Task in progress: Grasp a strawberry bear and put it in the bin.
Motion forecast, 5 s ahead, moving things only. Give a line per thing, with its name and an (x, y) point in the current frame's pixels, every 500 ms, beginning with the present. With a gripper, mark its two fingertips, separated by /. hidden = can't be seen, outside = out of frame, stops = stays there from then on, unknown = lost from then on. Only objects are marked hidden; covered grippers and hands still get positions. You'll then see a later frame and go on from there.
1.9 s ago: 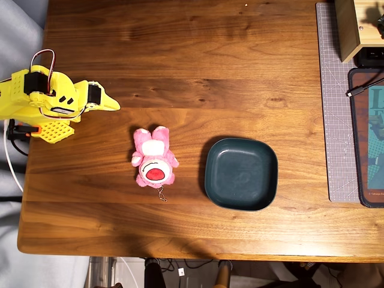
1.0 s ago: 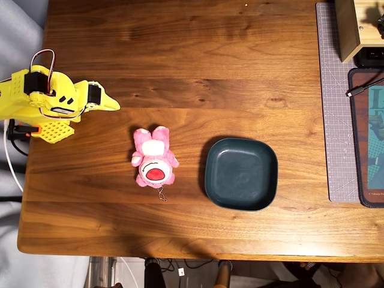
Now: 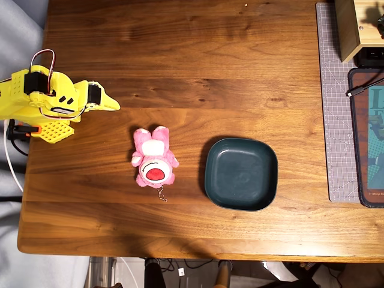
pink plush bear: (154, 157) (154, 157) (154, 157) (154, 157) (154, 157) (154, 157) (154, 157) (154, 158) (152, 159) (142, 151) (146, 128)
yellow robot gripper: (119, 108)/(117, 109) (119, 108)/(117, 109) (119, 106)/(117, 107) (120, 109)/(118, 110) (126, 118)/(123, 119) (153, 138)/(135, 136) (173, 156)/(141, 148) (180, 166)/(138, 153) (175, 166)/(137, 154) (150, 153)/(137, 149) (154, 132)/(144, 131)

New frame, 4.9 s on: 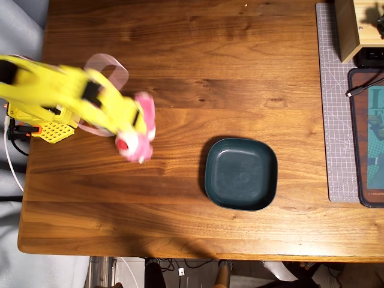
pink plush bear: (137, 128) (179, 128) (206, 139) (232, 150) (248, 162) (256, 173) (257, 170) (254, 167) stops
yellow robot gripper: (146, 132)/(136, 130) (188, 132)/(177, 132) (214, 143)/(201, 142) (239, 153)/(226, 152) (254, 166)/(241, 163) (262, 174)/(241, 172) (231, 161)/(218, 159) (171, 132)/(168, 132) (94, 87)/(92, 89) (108, 109)/(106, 110) (117, 120)/(115, 121)

